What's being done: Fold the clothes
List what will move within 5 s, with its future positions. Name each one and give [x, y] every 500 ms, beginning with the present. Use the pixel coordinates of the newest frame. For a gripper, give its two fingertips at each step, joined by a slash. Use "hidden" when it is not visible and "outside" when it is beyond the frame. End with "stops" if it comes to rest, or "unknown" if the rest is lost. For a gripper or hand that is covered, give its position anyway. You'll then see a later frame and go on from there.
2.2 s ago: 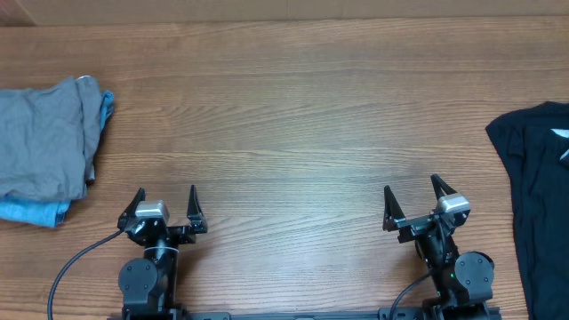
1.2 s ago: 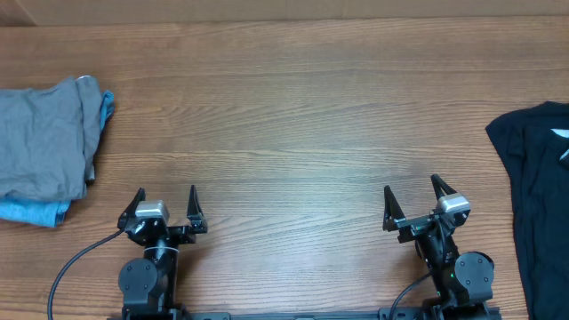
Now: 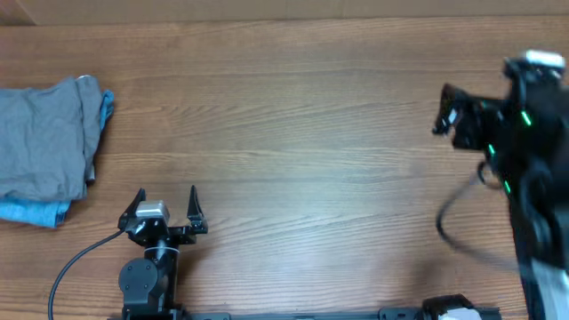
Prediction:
black shorts: [544, 187] [544, 187] [544, 187] [544, 187] [545, 184] [546, 177] [516, 119] [406, 108] [345, 122] [331, 131] [325, 130]
robot's right gripper: [447, 91]/[510, 98] [524, 73]/[555, 99] [547, 115]/outside [532, 119]/[556, 142] [532, 137]/[538, 143] outside outside [297, 43]/[298, 43] [229, 104]/[229, 104] [260, 115]/[302, 102] [400, 117]/[427, 131]

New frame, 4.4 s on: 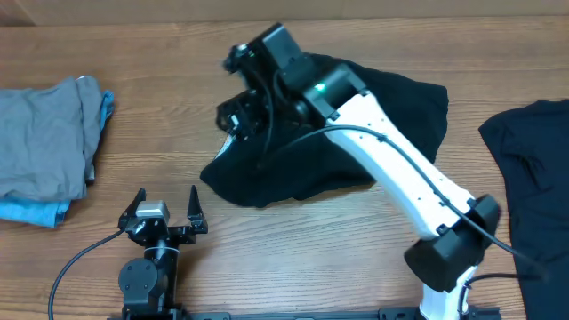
black shorts: [333, 132] [325, 130] [325, 130] [323, 128] [318, 122] [318, 122] [318, 122] [318, 122] [318, 122] [318, 122] [319, 112]
robot's left gripper: [143, 191]/[191, 187] [143, 191]/[191, 187] [144, 191]/[191, 187] [143, 191]/[191, 187] [144, 191]/[191, 187] [144, 191]/[191, 187] [147, 175]/[198, 179] [204, 65]/[242, 66] [230, 120]/[260, 128] [253, 129]/[253, 129] [252, 102]/[252, 102]
robot's right gripper: [213, 127]/[248, 104] [395, 102]/[425, 115] [419, 118]/[419, 118] [404, 117]/[405, 118] [407, 74]/[407, 74] [377, 37]/[421, 38] [373, 85]/[417, 96] [373, 85]/[417, 96] [373, 85]/[417, 96] [373, 85]/[417, 96] [402, 127]/[442, 149]

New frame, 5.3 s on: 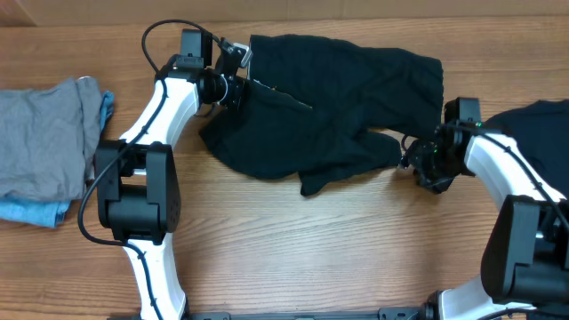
black shorts: [320, 107] [320, 105] [321, 104] [324, 107] [331, 116] stops
robot's left gripper: [247, 91]/[248, 91] [245, 86]/[247, 86] [244, 85]/[248, 87] [239, 85]/[245, 86] [228, 91]/[250, 96] [214, 105]/[245, 111] [227, 114]/[236, 116] [228, 112]/[236, 114] [232, 120]/[246, 122] [234, 125]/[235, 125] [226, 125]/[227, 125]
robot's right gripper: [400, 167]/[419, 182] [389, 157]/[405, 174] [391, 157]/[401, 169] [430, 154]/[430, 154] [434, 141]/[469, 167] [386, 183]/[406, 200] [385, 190]/[385, 190] [403, 165]/[403, 165] [375, 181]/[375, 181] [384, 188]/[384, 188] [431, 175]/[431, 175]

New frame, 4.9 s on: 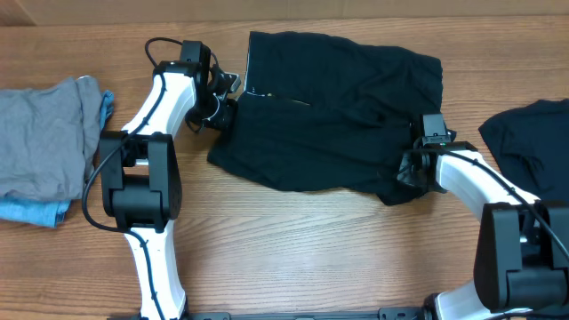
black shorts: [332, 116] [327, 117] [329, 119] [332, 119] [336, 120] [340, 120] [341, 120] [342, 120] [342, 121] [339, 123] [331, 131]
robot's left gripper: [229, 125]/[229, 125] [220, 120]/[227, 121] [219, 120]/[228, 122] [218, 120]/[228, 122] [218, 120]/[229, 122] [218, 121]/[231, 123] [225, 141]/[248, 138] [240, 167]/[248, 166] [241, 167]/[245, 166] [243, 167]/[243, 167] [222, 176]/[222, 176]
robot's right gripper: [421, 179]/[421, 179] [402, 185]/[416, 195] [375, 208]/[388, 225] [368, 203]/[381, 224] [377, 219]/[377, 219] [410, 209]/[412, 211] [414, 200]/[418, 203] [415, 195]/[428, 203] [424, 185]/[449, 205] [432, 190]/[432, 190] [428, 215]/[428, 215]

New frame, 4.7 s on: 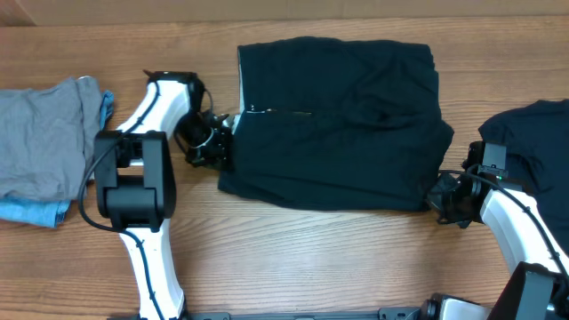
black shorts: [337, 125] [327, 136] [325, 139] [325, 139] [325, 139] [325, 139] [320, 140] stops
robot's left gripper: [232, 171]/[232, 171] [214, 184]/[215, 184] [191, 153]/[220, 144] [224, 117]/[248, 112] [242, 115]/[246, 114] [239, 116]/[239, 116] [221, 125]/[228, 122] [229, 87]/[248, 84] [235, 92]/[260, 90] [237, 104]/[260, 104] [232, 100]/[256, 101]
robot's right gripper: [435, 203]/[435, 203] [424, 220]/[424, 220] [434, 140]/[467, 166] [411, 131]/[445, 148] [408, 132]/[443, 148] [408, 133]/[443, 149] [408, 133]/[443, 149] [412, 105]/[430, 111] [392, 76]/[405, 76] [397, 88]/[397, 88] [420, 78]/[420, 78]

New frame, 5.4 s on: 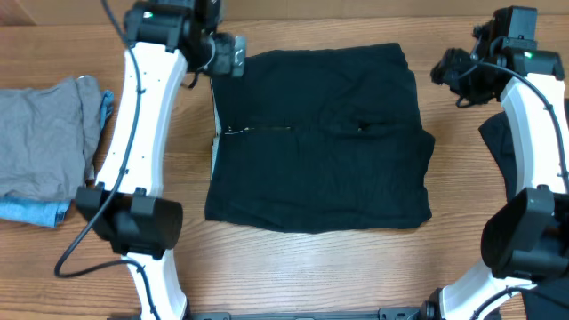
robot's left gripper: [196, 63]/[240, 63] [168, 119]/[219, 110] [191, 178]/[236, 172] [195, 190]/[238, 184] [195, 189]/[238, 183] [195, 202]/[238, 195] [203, 213]/[242, 204] [203, 216]/[241, 207] [209, 217]/[229, 211] [218, 220]/[219, 220] [213, 214]/[213, 214]
robot's right gripper: [432, 74]/[455, 86] [441, 142]/[464, 158] [421, 205]/[445, 225] [403, 211]/[425, 231] [404, 215]/[419, 229] [409, 218]/[412, 222] [408, 216]/[413, 222] [407, 215]/[414, 222] [408, 215]/[414, 221] [412, 217]/[412, 217] [423, 212]/[423, 213]

